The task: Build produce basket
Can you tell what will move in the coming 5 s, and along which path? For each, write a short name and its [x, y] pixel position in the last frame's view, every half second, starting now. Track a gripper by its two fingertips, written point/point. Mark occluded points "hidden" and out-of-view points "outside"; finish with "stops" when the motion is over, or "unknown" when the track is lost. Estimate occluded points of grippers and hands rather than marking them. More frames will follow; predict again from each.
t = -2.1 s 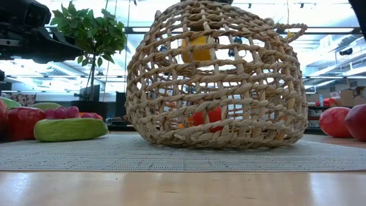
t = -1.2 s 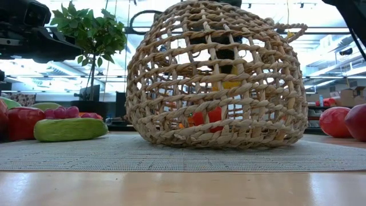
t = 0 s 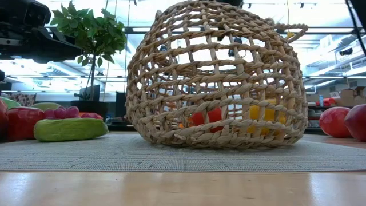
robot's right gripper: [222, 28]/[219, 41] [243, 11]/[244, 25] outside/[290, 7] outside/[350, 36] outside [365, 95]/outside [354, 79]/[349, 78] outside/[319, 12] [269, 22]/[280, 31] [264, 67]/[278, 70] [312, 97]/[328, 95]

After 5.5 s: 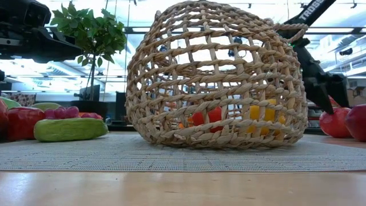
yellow bell pepper: [266, 118] [266, 118] [266, 118] [266, 117] [264, 118] [261, 118] stops
pinkish-red round fruit: [337, 122] [339, 122] [336, 122] [282, 101] [248, 73] [226, 40] [209, 13] hidden hidden hidden hidden
robot's right gripper: [330, 114]/[347, 109] [333, 125]/[350, 119] [332, 123]/[345, 117] [287, 99]/[298, 104] [227, 50]/[231, 67] [214, 8]/[212, 30] [208, 4]/[206, 24] [209, 9]/[197, 3] [209, 4]/outside outside outside

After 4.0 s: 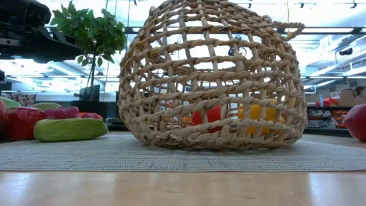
pinkish-red round fruit: hidden hidden hidden [190, 24] [186, 40] [183, 45] [192, 64] [190, 77] [185, 89] [178, 101] [170, 112]
robot's right gripper: [209, 4]/outside outside outside [210, 28]/[189, 12] [194, 54]/[178, 36] [187, 50]/[179, 43] [197, 67]/[190, 64] [208, 90]/[199, 86] [197, 84]/[190, 82] [186, 95]/[179, 94] [183, 75]/[179, 75]

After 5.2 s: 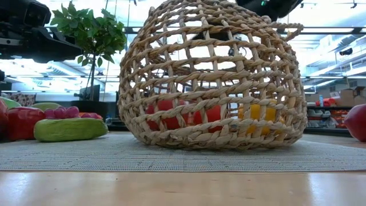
pinkish-red round fruit: [166, 116] [170, 116] [173, 116] [176, 116] stops
robot's right gripper: [185, 45]/[184, 46] [199, 48]/[205, 56] [191, 91]/[202, 98] [187, 107]/[202, 115] [184, 105]/[199, 112] [179, 104]/[196, 113] [179, 111]/[197, 120] [180, 118]/[198, 126] [181, 118]/[196, 125] [177, 107]/[190, 117] [170, 77]/[180, 91]

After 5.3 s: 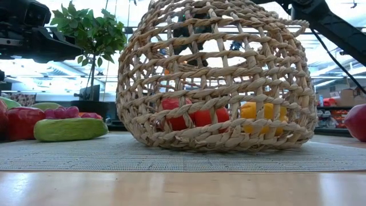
orange: [174, 70] [189, 32] hidden hidden hidden hidden [204, 5] [204, 5] [204, 5] [202, 28] [196, 55]
robot's right gripper: [171, 58]/[181, 71] [185, 23]/[193, 40] outside outside outside outside outside/[201, 13] outside/[199, 9] outside/[199, 8] [204, 7]/[196, 26] [204, 58]/[196, 69]

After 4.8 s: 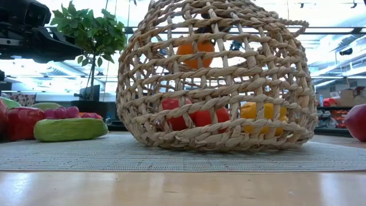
orange: [196, 52] [198, 62] [199, 79] [200, 97] [201, 114] stops
robot's right gripper: [202, 40]/[192, 57] [202, 53]/[194, 66] [211, 22]/[199, 52] [209, 18]/[201, 58] [218, 1]/[211, 34] outside outside/[324, 31] outside/[357, 74] [348, 66]/[334, 79] [349, 94]/[343, 95] [353, 105]/[351, 103]

